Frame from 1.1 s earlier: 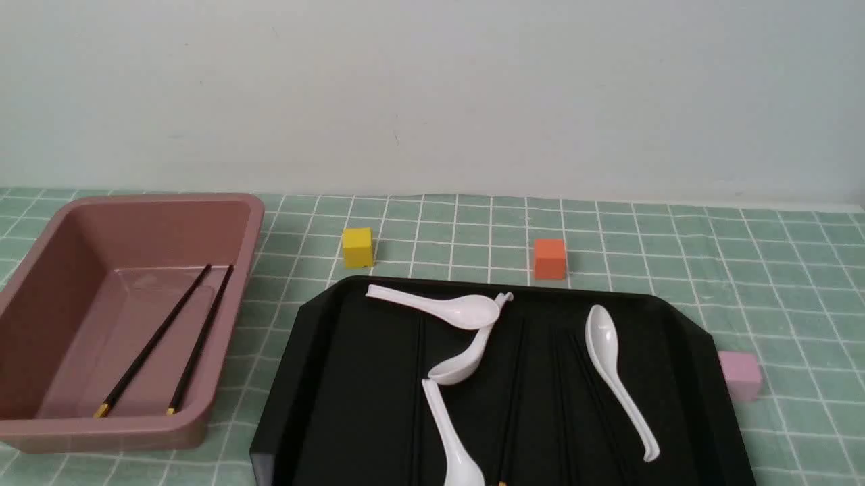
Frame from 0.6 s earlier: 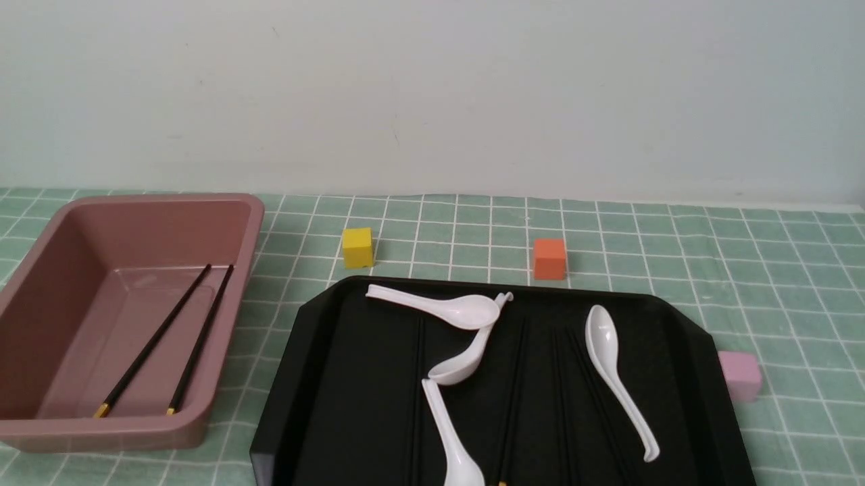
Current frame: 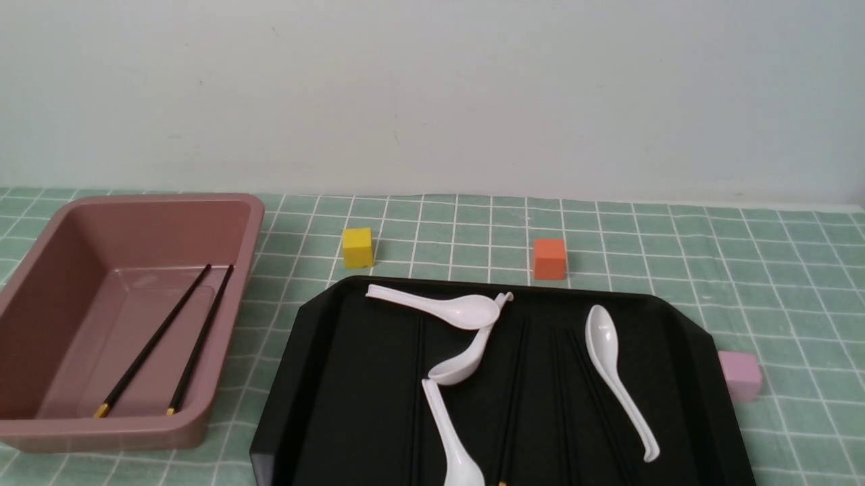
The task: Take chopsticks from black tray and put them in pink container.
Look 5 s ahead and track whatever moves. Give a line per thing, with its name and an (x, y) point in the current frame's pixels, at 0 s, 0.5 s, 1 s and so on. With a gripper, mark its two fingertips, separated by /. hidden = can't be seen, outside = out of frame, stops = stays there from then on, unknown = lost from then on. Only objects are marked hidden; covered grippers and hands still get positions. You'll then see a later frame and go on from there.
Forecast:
pair of black chopsticks: (418, 402) (418, 402) (418, 402) (418, 402) (418, 402) (418, 402) (418, 402) (398, 382) (271, 315) (104, 280) (126, 329)
robot's left gripper: outside outside (111, 457)/(111, 457) outside outside (395, 459)/(439, 452) (389, 470)/(430, 466) (391, 469)/(405, 468) (253, 314)/(269, 311) (86, 308)/(102, 308) (89, 356)/(111, 360)

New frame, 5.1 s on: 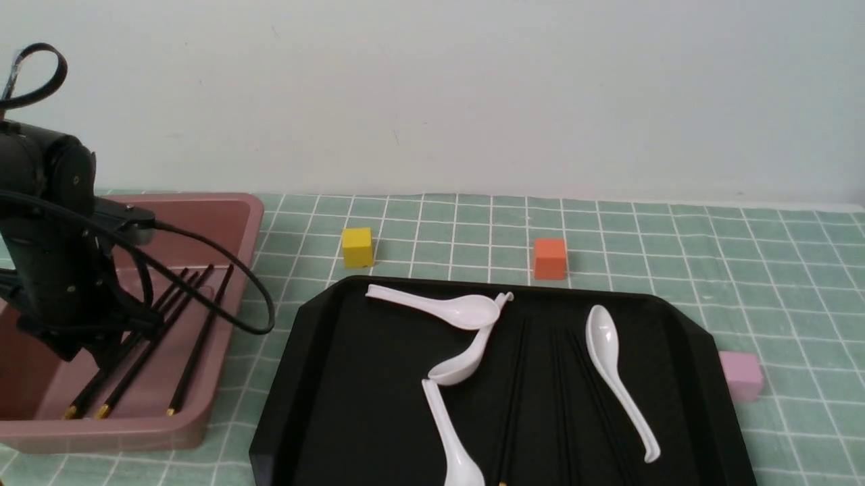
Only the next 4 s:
robot's left gripper: (79, 355)/(112, 362) (90, 333)/(90, 333) (62, 441)/(62, 441) (64, 436)/(64, 436) (38, 427)/(38, 427) outside outside stops

